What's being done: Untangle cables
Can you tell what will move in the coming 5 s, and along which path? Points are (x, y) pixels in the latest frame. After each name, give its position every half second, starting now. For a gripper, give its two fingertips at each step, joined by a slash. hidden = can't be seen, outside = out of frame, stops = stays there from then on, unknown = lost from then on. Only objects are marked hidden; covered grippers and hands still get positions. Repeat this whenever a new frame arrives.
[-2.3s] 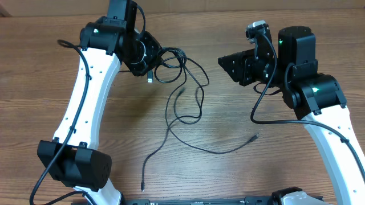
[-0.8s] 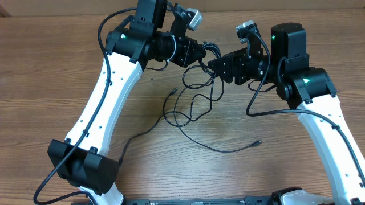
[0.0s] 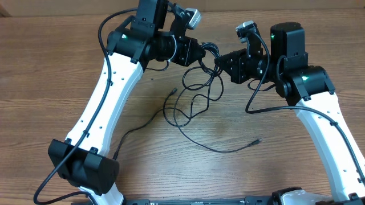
black USB cable: (181, 99) (178, 96) (176, 95) (177, 96) (179, 97) (181, 97) (182, 97) (182, 96) (181, 95) (174, 95) (172, 98)
robot's left gripper: (203, 53)/(203, 53) (190, 54)/(190, 54) (180, 57)/(180, 57) (184, 57)/(185, 57) (197, 60)/(198, 60) (204, 60)/(204, 60) (201, 58)/(202, 58) (198, 62)/(198, 61) (184, 58)/(184, 58) (175, 63)/(175, 62) (173, 62)/(173, 62)
robot's right gripper: (218, 62)/(218, 61) (215, 63)/(215, 63) (213, 66)/(215, 65) (207, 69)/(220, 62) (207, 70)/(221, 62) (215, 65)/(216, 64) (216, 65)/(216, 65) (215, 66)/(215, 66) (214, 68)/(214, 68) (214, 69)/(214, 69) (208, 72)/(219, 67)

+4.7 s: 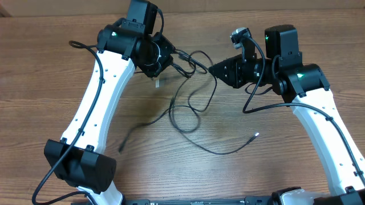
black cable with slim plug: (192, 88) (197, 93) (202, 97) (202, 99) (195, 97) (189, 95) stops
thin black cable with silver plug: (196, 113) (199, 114) (202, 115) (201, 115) (195, 116) (189, 117) stops
black USB cable: (169, 96) (174, 99) (179, 103) (179, 105) (171, 105) (164, 105) stops
robot's left gripper: (171, 62)/(171, 61) (181, 60)/(181, 60) (196, 61)/(196, 61) (185, 65)/(185, 65) (148, 63)/(177, 65) (145, 62)/(175, 65) stops
robot's right gripper: (212, 70)/(216, 68) (208, 72)/(219, 67) (209, 72)/(220, 66) (217, 73)/(235, 68) (217, 75)/(238, 70) (216, 77)/(238, 72) (216, 76)/(238, 71) (212, 82)/(232, 76) (207, 80)/(225, 72) (193, 81)/(208, 72) (192, 79)/(206, 71)

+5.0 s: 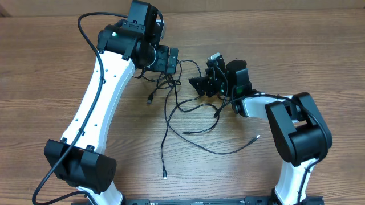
black cable with slim plug: (188, 95) (188, 95) (188, 95) (188, 95) (189, 96) (206, 83) (251, 83) (246, 87) (246, 88) (245, 86) (243, 84)
thin black cable with silver plug: (189, 117) (189, 117) (189, 117) (189, 117) (189, 117) (194, 113) (233, 104) (227, 106) (222, 105) (220, 107) (217, 110)
black USB cable: (164, 105) (164, 105) (164, 105) (164, 105) (165, 106) (191, 96) (242, 91) (234, 96) (233, 100) (233, 102) (233, 104)
robot's left gripper: (145, 62)/(174, 65) (145, 62)/(174, 65) (145, 62)/(174, 65) (145, 62)/(174, 65) (145, 62)/(174, 65) (145, 62)/(174, 65) (145, 62)/(174, 65) (145, 62)/(174, 65) (148, 58)/(177, 60) (187, 62)/(213, 62) (209, 69)/(236, 65)
robot's right gripper: (192, 79)/(206, 71) (195, 72)/(207, 66) (195, 71)/(207, 65) (198, 72)/(204, 69) (198, 71)/(198, 71) (225, 53)/(225, 53) (274, 46)/(274, 46) (266, 53)/(266, 53) (251, 55)/(251, 55) (247, 55)/(247, 55) (242, 57)/(242, 57)

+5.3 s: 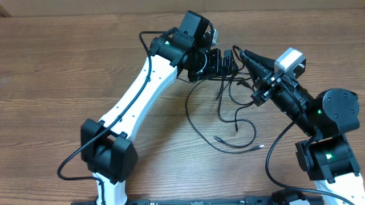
black cable with slim plug: (242, 83) (246, 74) (252, 66) (269, 59) (292, 56) (300, 58) (299, 50) (299, 42) (301, 40) (301, 39) (297, 37)
thin black cable with silver plug: (216, 111) (213, 117) (212, 122) (212, 125) stops
black USB cable: (234, 105) (235, 111) (235, 116) (235, 118) (235, 118) (236, 117) (239, 115) (239, 113) (239, 114) (240, 116) (240, 117)
robot's left gripper: (211, 76)/(237, 70) (206, 92)/(232, 85) (200, 103)/(225, 100) (183, 105)/(210, 105) (180, 103)/(207, 105) (181, 101)/(208, 102) (186, 97)/(213, 95) (201, 102)/(228, 100) (204, 101)/(231, 101) (201, 100)/(228, 100) (196, 97)/(224, 98)
robot's right gripper: (244, 54)/(244, 54) (253, 44)/(253, 44) (269, 33)/(269, 33) (302, 23)/(302, 23) (340, 20)/(340, 20) (353, 22)/(353, 22) (347, 14)/(347, 14) (353, 6)/(353, 6) (363, 3)/(363, 3) outside outside

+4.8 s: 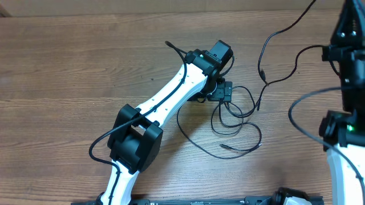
black cable with slim plug: (298, 38) (295, 36) (292, 39) (297, 26) (319, 33) (333, 50) (339, 61) stops
robot's right gripper: outside outside outside outside outside outside outside (362, 56)/outside (353, 54)/outside (336, 66)/outside (330, 83)/(358, 89)

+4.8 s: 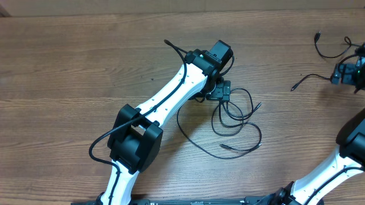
black cable with slim plug: (339, 61) (338, 60) (338, 58) (335, 52) (334, 45) stops
robot's left gripper: (196, 97)/(223, 98) (196, 97)/(223, 98) (196, 97)/(223, 98) (196, 97)/(223, 98) (196, 97)/(223, 98) (196, 97)/(223, 98) (196, 97)/(223, 98) (196, 97)/(223, 98) (196, 97)/(223, 98) (198, 95)/(224, 95) (177, 67)/(203, 63)
robot's right gripper: (333, 79)/(362, 85) (325, 88)/(351, 94) (328, 76)/(353, 81) (328, 66)/(353, 71) (330, 57)/(355, 61) (330, 54)/(354, 57) (327, 58)/(351, 60) (311, 65)/(332, 70) (285, 50)/(307, 52) (256, 64)/(277, 67) (252, 69)/(272, 71)

